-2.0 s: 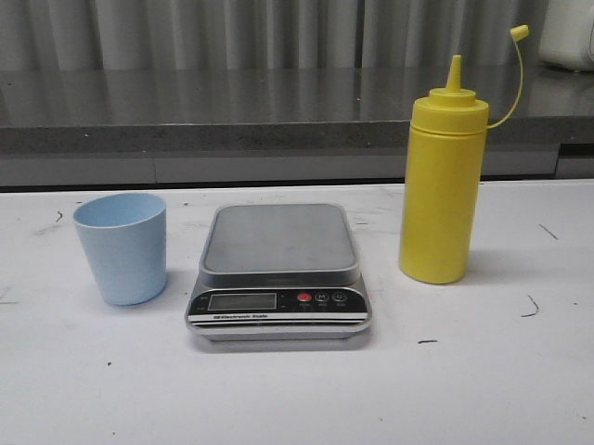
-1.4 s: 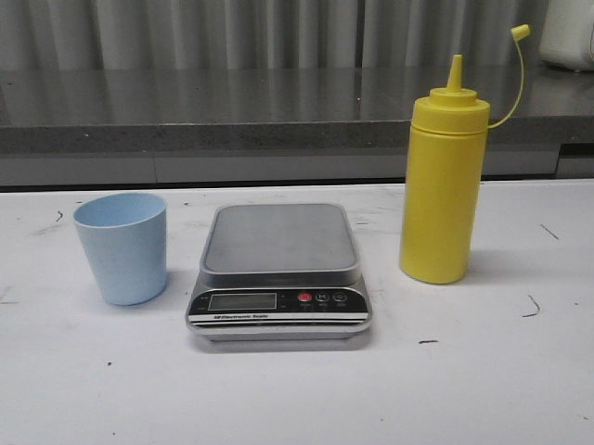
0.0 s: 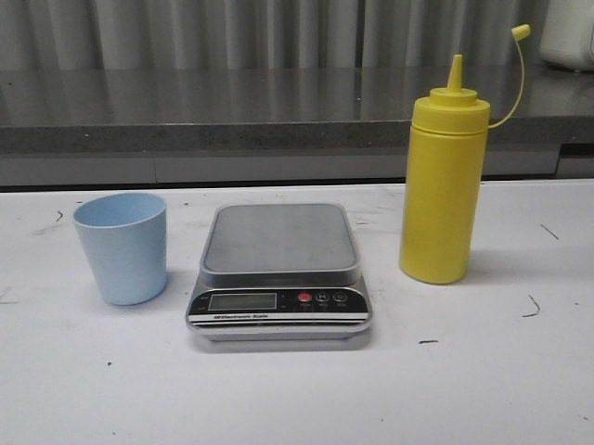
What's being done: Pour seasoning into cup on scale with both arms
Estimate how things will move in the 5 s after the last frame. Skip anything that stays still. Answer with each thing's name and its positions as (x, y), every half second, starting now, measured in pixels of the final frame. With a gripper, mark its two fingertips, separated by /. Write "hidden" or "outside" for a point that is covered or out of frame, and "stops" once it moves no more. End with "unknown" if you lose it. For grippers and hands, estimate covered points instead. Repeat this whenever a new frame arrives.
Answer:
light blue plastic cup: (123, 248) (123, 248) (123, 248) (124, 247) (126, 246) (128, 244) (142, 216) (229, 168) (284, 166) (284, 182) (281, 186)
robot's left gripper: outside outside outside (30, 186)/(85, 190) (85, 220)/(132, 226) (103, 246)/(121, 249) (110, 237)/(113, 238) (211, 154)/(214, 154) (267, 175)/(270, 175) (256, 191)/(259, 192) (239, 181)/(276, 187)

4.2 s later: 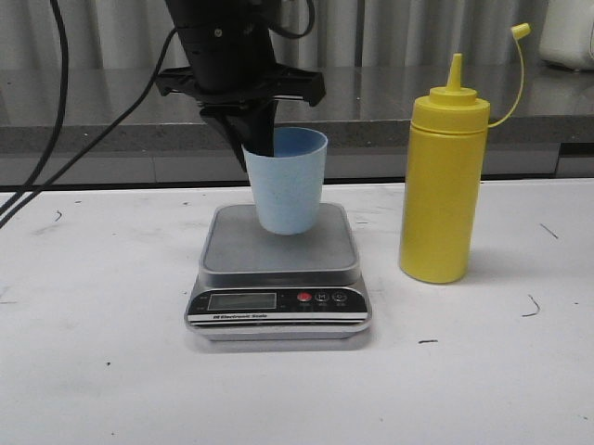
light blue plastic cup: (286, 179) (283, 183) (280, 188) stops
robot's left gripper: (262, 179)/(264, 179) (250, 194)/(263, 196) (234, 146)/(273, 151) (151, 85)/(195, 91) outside/(14, 40) outside stops
robot's right gripper: outside outside outside outside outside outside outside outside outside outside (561, 186)/outside

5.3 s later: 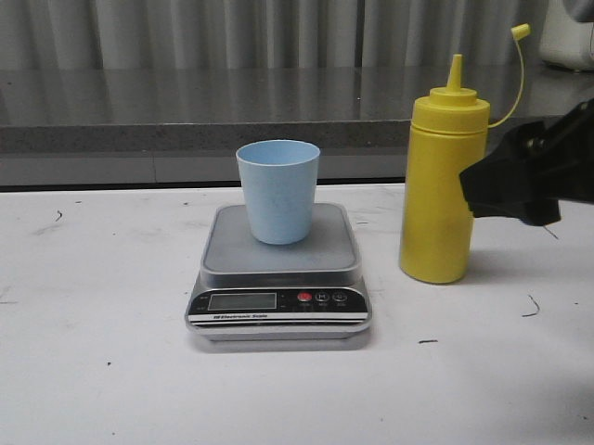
yellow squeeze bottle: (444, 182) (444, 182) (444, 182) (444, 182) (448, 181) (457, 116) (418, 75) (385, 82) (412, 85) (396, 49) (390, 44)
robot's right gripper: (505, 212)/(570, 195) (461, 231)/(521, 219) (441, 242)/(498, 232) (417, 219)/(471, 212) (422, 219)/(468, 213) (446, 173)/(488, 141) (424, 145)/(442, 101) (404, 153)/(406, 107) (441, 141)/(432, 98) (427, 92)/(407, 48) (421, 91)/(403, 46)

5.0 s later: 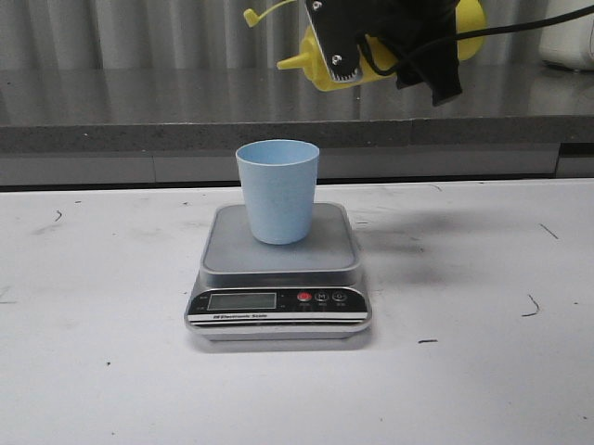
yellow squeeze bottle: (390, 44) (430, 29) (510, 24) (525, 77) (489, 121) (468, 153) (465, 168) (473, 171) stops
robot's right gripper: (421, 92)/(404, 46) (422, 84)/(431, 34) (502, 72)/(540, 35) (505, 139)/(545, 117) (467, 186)/(503, 169) (435, 197)/(471, 184) (442, 208)/(480, 198) (460, 200)/(508, 187) (582, 212)/outside outside outside

